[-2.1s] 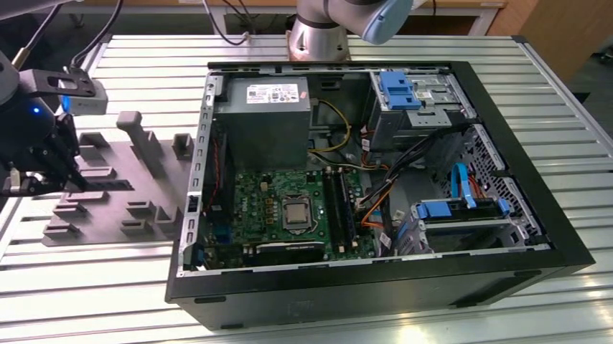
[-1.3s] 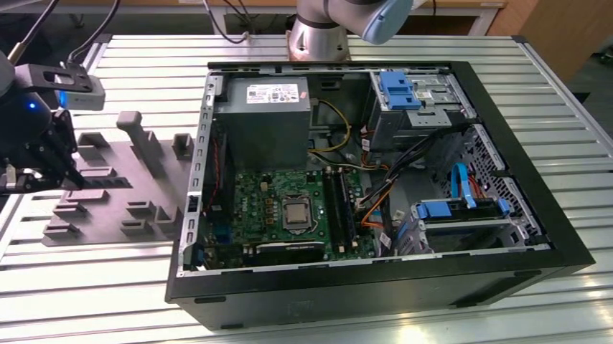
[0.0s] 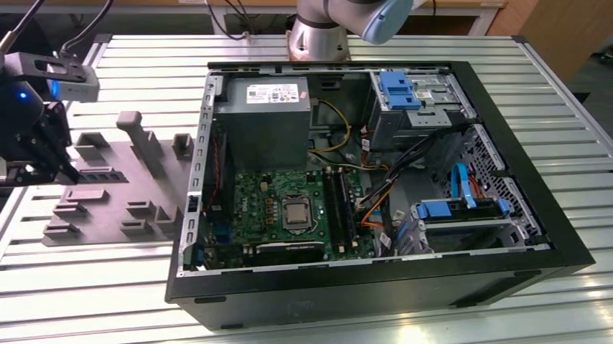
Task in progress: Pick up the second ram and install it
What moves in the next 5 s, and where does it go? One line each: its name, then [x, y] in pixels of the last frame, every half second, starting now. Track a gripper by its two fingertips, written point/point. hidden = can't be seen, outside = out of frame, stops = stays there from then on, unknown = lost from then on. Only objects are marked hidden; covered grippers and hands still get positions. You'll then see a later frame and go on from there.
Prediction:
RAM stick: [69, 178] [67, 176] [66, 175] [64, 173] [63, 172] [62, 170] [60, 169] [58, 167] stops
gripper: [77, 185]/[76, 187] [75, 183]/[74, 186] [74, 182]/[73, 184] [72, 180]/[71, 183] [71, 179]/[70, 182] [69, 177]/[68, 180] [68, 176]/[67, 179] [66, 175]/[65, 177] [65, 173]/[64, 176] stops

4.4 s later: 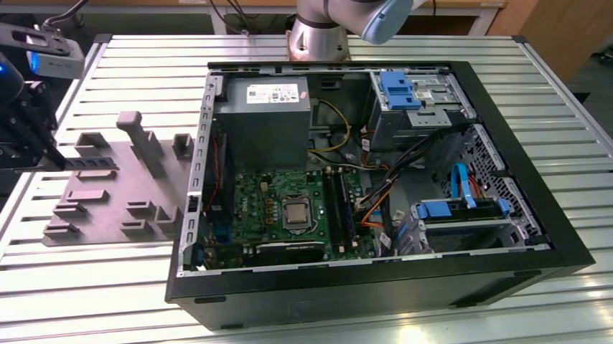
RAM stick: [56, 164] [55, 164] [54, 163] [52, 162] [50, 160] [48, 158] [46, 156] [44, 153] [41, 150] [39, 147] [37, 145]
gripper: [64, 172]/[63, 175] [63, 171]/[62, 174] [63, 171]/[62, 174] [62, 171]/[61, 173] [60, 169]/[59, 171] [58, 167]/[57, 169] [56, 164]/[55, 167] [53, 162]/[52, 164] [50, 159]/[49, 162] [48, 157]/[47, 160] [45, 154]/[44, 157]

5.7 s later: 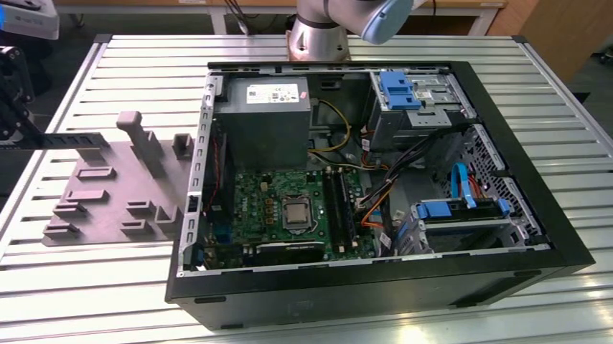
RAM stick: [34, 141] [31, 139] [28, 137] [25, 134] [23, 132] [21, 129] [18, 127] [16, 125] [13, 122] [10, 118] [6, 115]
gripper: [42, 151]/[41, 154] [40, 149]/[39, 152] [38, 147]/[36, 150] [35, 145]/[34, 148] [33, 143]/[32, 145] [31, 140]/[30, 143] [29, 138]/[27, 141] [27, 136]/[25, 139] [24, 134]/[22, 136] [21, 131]/[19, 134] [18, 127]/[16, 130]

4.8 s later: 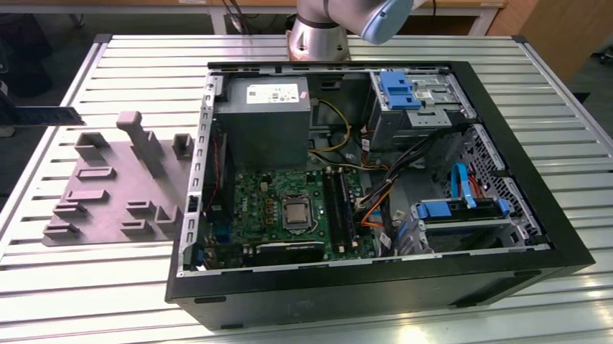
RAM stick: [8, 117] [5, 112] [2, 108] [0, 104] [0, 99] [0, 96] [0, 96] [0, 96] [8, 96] [16, 96] [24, 95]
gripper: [19, 129]/[17, 132] [16, 125]/[14, 128] [12, 121]/[10, 124] [8, 118]/[6, 121] [4, 114]/[2, 117] [1, 111]/outside [1, 111]/outside [6, 110]/[4, 113] [17, 110]/[15, 113] [26, 110]/[25, 113] [35, 110]/[34, 113]

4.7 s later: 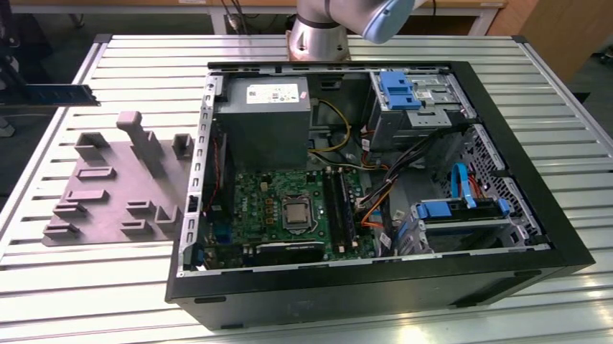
RAM stick: [19, 96] [27, 95] [35, 95] [43, 95] [50, 95] [56, 95] [63, 94] [69, 94] [75, 94] [81, 94] [87, 94]
gripper: [30, 110]/[28, 113] [39, 110]/[37, 112] [45, 109]/[44, 112] [52, 109]/[50, 112] [58, 109]/[56, 112] [64, 109]/[63, 112] [70, 109]/[69, 112] [77, 109]/[75, 111] [83, 108]/[81, 111] [88, 108]/[87, 111] [93, 108]/[92, 111]

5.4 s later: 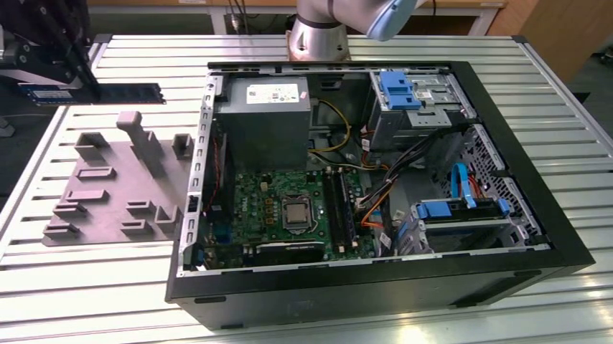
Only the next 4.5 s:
RAM stick: [92, 94] [98, 94] [104, 93] [110, 93] [116, 93] [123, 93] [130, 93] [136, 93] [140, 93] [145, 93]
gripper: [98, 108]/[96, 111] [103, 108]/[102, 111] [109, 108]/[108, 110] [115, 107]/[114, 110] [121, 107]/[120, 110] [127, 107]/[126, 110] [133, 107]/[132, 110] [139, 107]/[138, 110] [144, 107]/[143, 109] [147, 107]/[146, 109]

